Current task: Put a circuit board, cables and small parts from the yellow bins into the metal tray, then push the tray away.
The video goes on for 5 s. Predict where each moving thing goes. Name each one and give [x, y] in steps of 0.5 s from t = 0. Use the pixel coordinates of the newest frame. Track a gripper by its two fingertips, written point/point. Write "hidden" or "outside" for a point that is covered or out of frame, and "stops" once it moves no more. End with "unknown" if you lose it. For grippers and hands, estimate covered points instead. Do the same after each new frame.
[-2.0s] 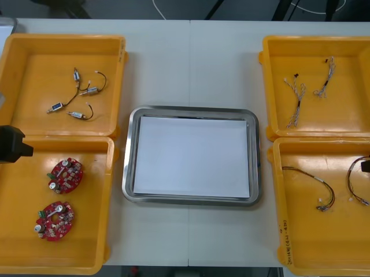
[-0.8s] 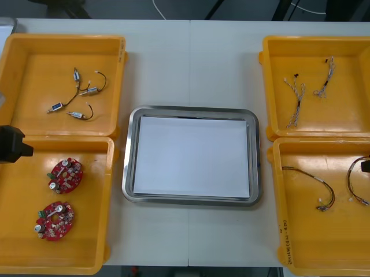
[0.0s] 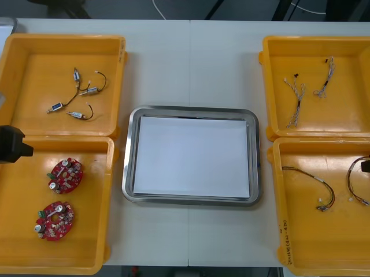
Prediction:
robot's left gripper: [30, 153]/[10, 155] [30, 153]/[10, 155] [30, 153]/[10, 155] [30, 153]/[10, 155] [31, 155]/[11, 157] [31, 164]/[10, 166] [29, 184]/[9, 187] [30, 196]/[11, 200] [37, 208]/[17, 212] [42, 216]/[23, 220] [47, 221]/[28, 226]
robot's right gripper: [362, 168]/outside [362, 168]/outside [362, 168]/outside [362, 168]/outside [362, 168]/outside [357, 174]/outside [359, 175]/outside [362, 185]/outside [361, 185]/outside [359, 170]/outside [348, 171]/[365, 172]

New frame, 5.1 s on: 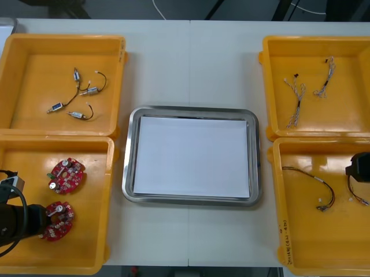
red circuit board: [55, 221] [53, 224] [55, 224] [53, 226] [51, 223] [42, 207] [43, 175] [73, 158] [112, 158] [136, 164] [152, 167]
red and black cable: [360, 179] [360, 179] [360, 179] [359, 179] [360, 179] [364, 178] hidden [367, 140] [366, 154] [364, 160] [354, 163]
robot's left gripper: [47, 222]/[29, 227] [47, 226]/[28, 232] [46, 231]/[28, 238] [42, 233]/[37, 235] [40, 233]/[35, 235] [28, 215]/[21, 217] [30, 179]/[24, 179] [62, 159]/[56, 158] [100, 158]/[94, 155] [126, 163]/[121, 160] [144, 163]/[139, 161]
robot's right gripper: [347, 172]/[363, 174] [343, 173]/[359, 175] [342, 174]/[358, 176] [339, 175]/[355, 177] [346, 176]/[347, 176] [358, 175]/[359, 175] outside outside outside outside [354, 172]/[354, 172]

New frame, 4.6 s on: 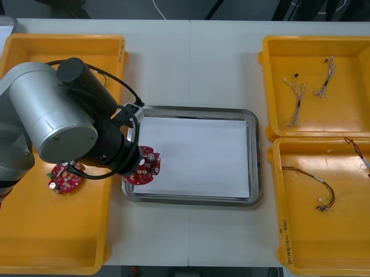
red circuit board: [141, 166] [155, 168] [158, 171] [160, 174] stops
red and black cable: [363, 161] [352, 163] [349, 165] [349, 166] [348, 166] [332, 165] [296, 164] [272, 163] hidden hidden hidden
robot's left gripper: [130, 163]/[124, 161] [147, 164]/[142, 162] [150, 170]/[145, 168] [155, 174]/[140, 166] [149, 174]/[132, 165] [133, 152]/[114, 146] [107, 132]/[88, 130] [66, 125]/[45, 127] [36, 132]/[13, 135] [28, 135]/[6, 140] [25, 129]/[3, 132]
robot's right gripper: outside [352, 171]/[352, 170] [350, 172]/[350, 171] [349, 172]/[350, 172] [349, 172]/[349, 172] [340, 168]/[340, 168] [298, 166]/[298, 165] [253, 169]/[253, 169] [233, 167]/[233, 167] [227, 160]/[227, 160] [232, 172]/[232, 172]

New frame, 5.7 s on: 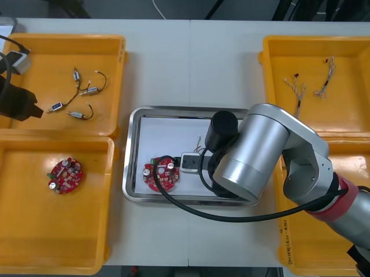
small silver solenoid with wire: [60, 104] [60, 104] [60, 104] [59, 103] [58, 102] [57, 102] [55, 102] [42, 99] [41, 95] [59, 92] [97, 105]
robot's left gripper: [41, 115]/[23, 110] [51, 109]/[35, 103] [58, 109]/[44, 100] [60, 109]/[47, 101] [63, 111]/[49, 103] [62, 109]/[54, 105] [60, 110]/[56, 108] [42, 110]/[38, 108] [39, 103]/[34, 101] [62, 104]/[57, 103] [102, 111]/[96, 110]
robot's right gripper: [222, 174]/[222, 174] [222, 181]/[222, 180] [222, 186]/[225, 167] [227, 181]/[231, 162] [223, 154]/[230, 133] [258, 126]/[269, 105] [293, 108]/[308, 94] [311, 92]/[331, 85] [334, 84]/[356, 81] [348, 87]/outside [352, 87]/outside

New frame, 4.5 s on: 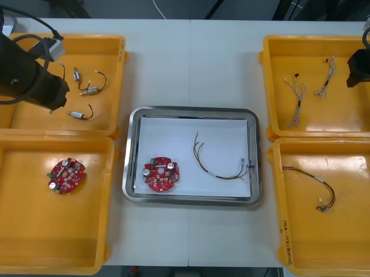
small silver solenoid with wire: [59, 92] [97, 105] [129, 119] [143, 128] [151, 133] stops
white twisted cable: [326, 78] [326, 78] [326, 78] [326, 78] [326, 78] [326, 78] [326, 78] [326, 78] [326, 78] [328, 78] [337, 75]
robot's left gripper: [62, 104]/[57, 103] [102, 111]/[96, 110] [134, 127]/[129, 126] [149, 133]/[144, 132] [154, 137]/[148, 135] [160, 137]/[143, 135] [157, 129]/[139, 127] [131, 113]/[111, 114] [93, 94]/[73, 99] [75, 89]/[56, 97] [71, 92]/[53, 101]
robot's right gripper: [348, 87]/outside [352, 87]/outside [346, 75]/[367, 80] [332, 66]/[350, 71] [326, 72]/[342, 80] [318, 84]/[334, 92] [310, 91]/[324, 100] [306, 93]/[320, 102] [307, 94]/[321, 103] [315, 100]/[315, 100] [337, 94]/[337, 95]

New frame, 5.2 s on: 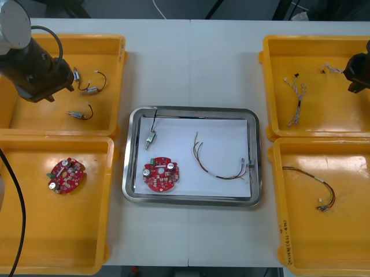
white twisted cable: [341, 74] [354, 87] [346, 66] [316, 70] [285, 90] [253, 114] [233, 125] [225, 132] [220, 138] [213, 139] [212, 140]
small silver solenoid with wire: [80, 114] [80, 114] [80, 114] [80, 114] [78, 115] [78, 114] [76, 109] [65, 102] [54, 96] [54, 85] [58, 76]
robot's left gripper: [71, 91]/[54, 100] [72, 97]/[57, 107] [82, 108]/[67, 117] [85, 114]/[71, 124] [83, 117]/[77, 120] [83, 115]/[79, 118] [82, 110]/[78, 112] [68, 101]/[63, 104] [59, 97]/[53, 99] [61, 84]/[55, 86] [67, 74]/[61, 76]
robot's right gripper: [350, 92]/[350, 92] outside [369, 79]/outside [346, 73]/[347, 73] [311, 91]/[311, 91] [277, 114]/[278, 114] [251, 122]/[251, 122] [243, 136]/[244, 136] [239, 136]/[240, 136] [231, 137]/[231, 136] [229, 148]/[230, 148]

